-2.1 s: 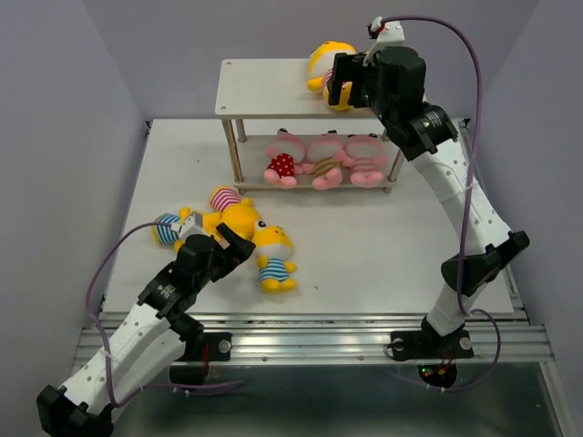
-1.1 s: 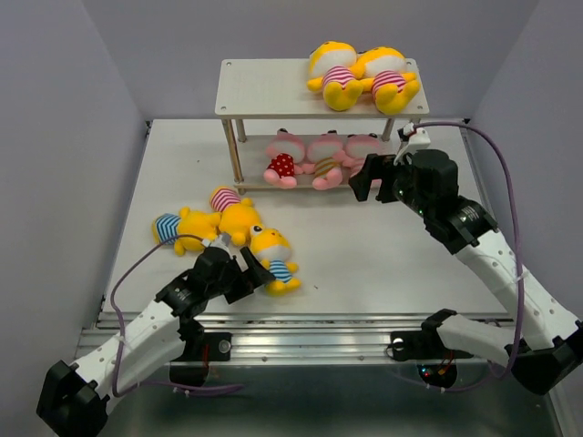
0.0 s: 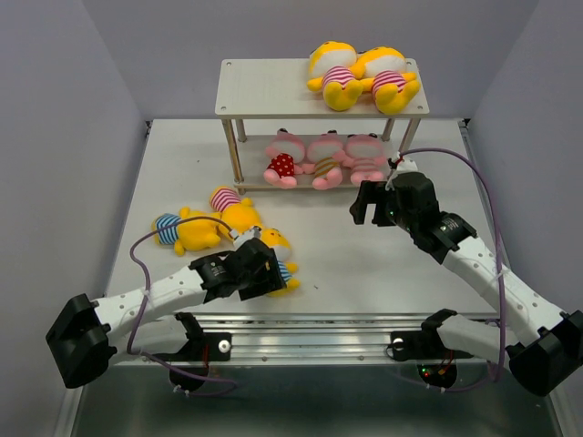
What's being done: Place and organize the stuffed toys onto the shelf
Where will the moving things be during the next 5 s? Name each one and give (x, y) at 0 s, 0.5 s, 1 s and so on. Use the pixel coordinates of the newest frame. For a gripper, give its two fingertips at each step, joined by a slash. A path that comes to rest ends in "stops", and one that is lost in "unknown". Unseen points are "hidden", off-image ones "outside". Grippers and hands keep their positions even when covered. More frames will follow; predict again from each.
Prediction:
yellow plush with blue stripes: (272, 257) (272, 255) (278, 174) (271, 101) (279, 66) (296, 71) (293, 73) stops
robot's left gripper: (263, 291)/(285, 285) (272, 281)/(272, 281) (277, 217)/(277, 217) (264, 124)/(264, 124) (283, 106)/(283, 106) (282, 108)/(285, 108) (274, 105)/(288, 105) (266, 104)/(289, 104) (242, 103)/(272, 102) (214, 209)/(239, 194) (231, 247)/(254, 232)
robot's right gripper: (351, 208)/(381, 207) (352, 219)/(382, 217) (359, 226)/(389, 225) (356, 231)/(386, 231) (356, 230)/(385, 230) (356, 229)/(384, 230) (356, 231)/(385, 232) (356, 231)/(384, 232) (355, 233)/(383, 231) (355, 238)/(382, 234) (355, 239)/(382, 236)

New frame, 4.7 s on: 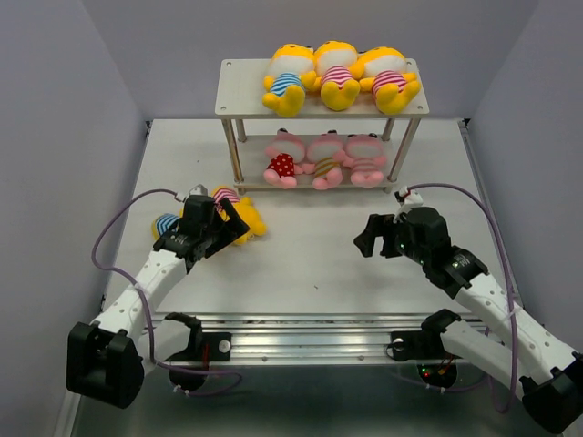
yellow plush with pink stripes: (237, 216) (237, 214) (241, 212) (278, 226) (289, 235) (290, 239) (304, 227) (310, 217) (307, 220) (299, 208) (263, 174)
robot's left gripper: (223, 242)/(248, 227) (236, 245)/(253, 234) (253, 235)/(253, 235) (289, 254)/(289, 254) (287, 259)/(287, 259) (289, 260)/(289, 260) (270, 247)/(291, 242) (271, 254)/(290, 252) (280, 247)/(294, 249) (289, 250)/(289, 250) (261, 213)/(261, 213)
robot's right gripper: (354, 240)/(381, 236) (355, 239)/(383, 235) (348, 245)/(373, 237) (320, 265)/(329, 231) (307, 266)/(305, 228) (296, 259)/(293, 239) (305, 231)/(311, 222) (318, 215)/(321, 211) (315, 222)/(317, 220) (310, 213)/(317, 209) (355, 185)/(380, 186)

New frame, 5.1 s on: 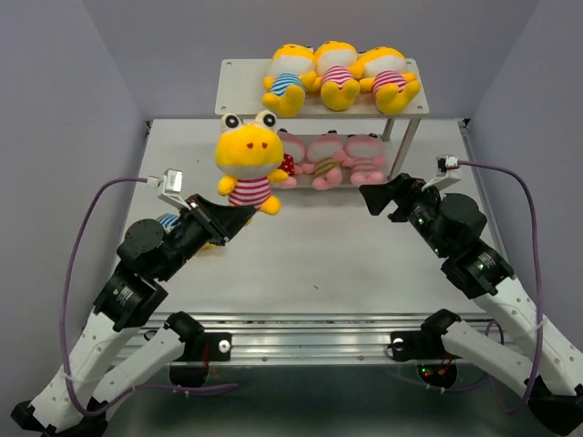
yellow plush with pink stripes: (250, 164) (189, 61) (210, 64) (228, 66) (236, 64) (240, 66) stops
robot's left gripper: (254, 207)/(254, 207) (209, 117)/(209, 116) (216, 99)/(216, 99) (227, 100)/(227, 100) (232, 105)/(233, 104) (231, 110)/(239, 98) (235, 106)/(245, 92) (236, 100)/(246, 84) (224, 86)/(238, 79) (182, 68)/(201, 51) (183, 65)/(203, 48)
robot's right gripper: (362, 184)/(388, 187) (371, 189)/(399, 194) (377, 190)/(405, 196) (383, 191)/(412, 196) (387, 190)/(416, 196) (387, 190)/(416, 196) (385, 192)/(414, 198) stops

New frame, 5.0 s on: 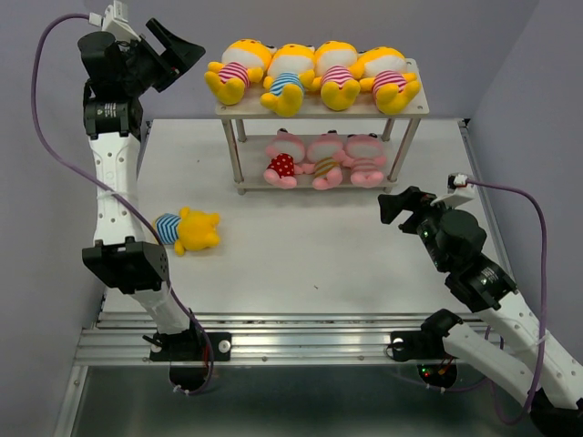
yellow plush with blue stripes: (187, 230) (187, 230) (187, 230) (187, 230) (187, 230) (187, 230) (189, 230) (202, 232) (254, 242) (286, 253) (286, 259)
robot's left gripper: (183, 65)/(203, 48) (206, 74)/(227, 59) (220, 76)/(241, 63) (208, 70)/(232, 57) (146, 120)/(175, 100) (155, 229)/(175, 202) (176, 241)/(192, 216) (193, 231)/(198, 224) (240, 226)/(240, 226) (279, 257)/(279, 257) (282, 264)/(282, 264)
robot's right gripper: (381, 194)/(410, 200) (384, 193)/(413, 199) (387, 192)/(416, 199) (387, 192)/(416, 199) (386, 198)/(416, 202) (380, 204)/(411, 207) (378, 209)/(409, 211) (374, 210)/(405, 212) (337, 239)/(358, 220) (325, 272)/(323, 234) (301, 278)/(294, 261)

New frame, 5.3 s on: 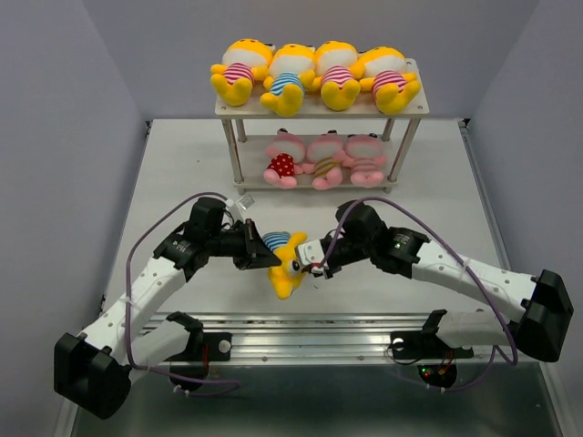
yellow plush with blue stripes: (285, 261) (286, 248) (307, 220) (303, 212) (290, 215) (281, 209) (254, 201) (218, 198) (208, 212) (212, 215) (214, 216)
robot's left gripper: (281, 263)/(281, 263) (267, 236)/(287, 228) (236, 205)/(257, 198) (263, 243)/(277, 247) (278, 244)/(287, 255) (277, 242)/(277, 242) (263, 230)/(264, 230) (229, 232)/(230, 231) (223, 245)/(224, 244) (225, 248)/(226, 247) (226, 248)/(228, 247)
robot's right gripper: (297, 271)/(295, 265) (296, 257)/(297, 252) (312, 225)/(315, 224) (311, 201)/(313, 201) (304, 206)/(305, 207) (302, 195)/(312, 198) (323, 194)/(347, 194) (281, 216)/(307, 201) (255, 183)/(282, 168) (255, 176)/(282, 163) (271, 173)/(298, 162)

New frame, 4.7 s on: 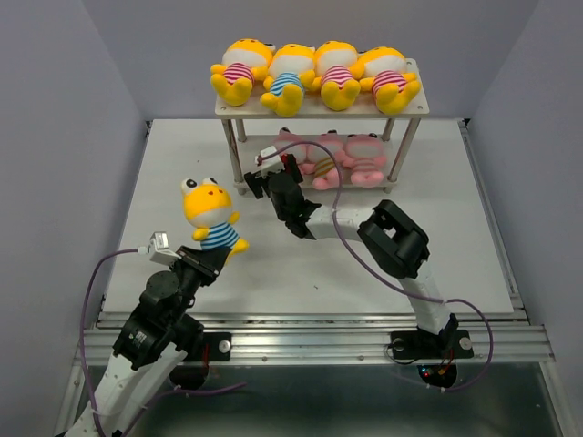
yellow plush with blue stripes: (212, 215) (215, 217) (225, 211) (240, 183) (252, 161) (256, 154) (258, 152) (258, 151) (256, 156) (255, 162) (255, 163)
robot's left gripper: (225, 248)/(226, 247) (227, 248)/(229, 247) (235, 244)/(236, 242) (242, 219)/(245, 218) (249, 191)/(251, 190) (251, 179)/(253, 178) (250, 175)/(252, 175) (252, 175)/(255, 174) (247, 173)/(260, 169) (236, 175)/(262, 165) (209, 218)/(233, 204)
robot's right gripper: (260, 174)/(286, 162) (275, 173)/(302, 162) (266, 164)/(294, 150) (307, 177)/(338, 166) (339, 182)/(372, 177) (345, 184)/(379, 180) (348, 185)/(383, 181) (348, 185)/(382, 182) (348, 185)/(383, 182) (352, 188)/(386, 185) (370, 212)/(402, 214)

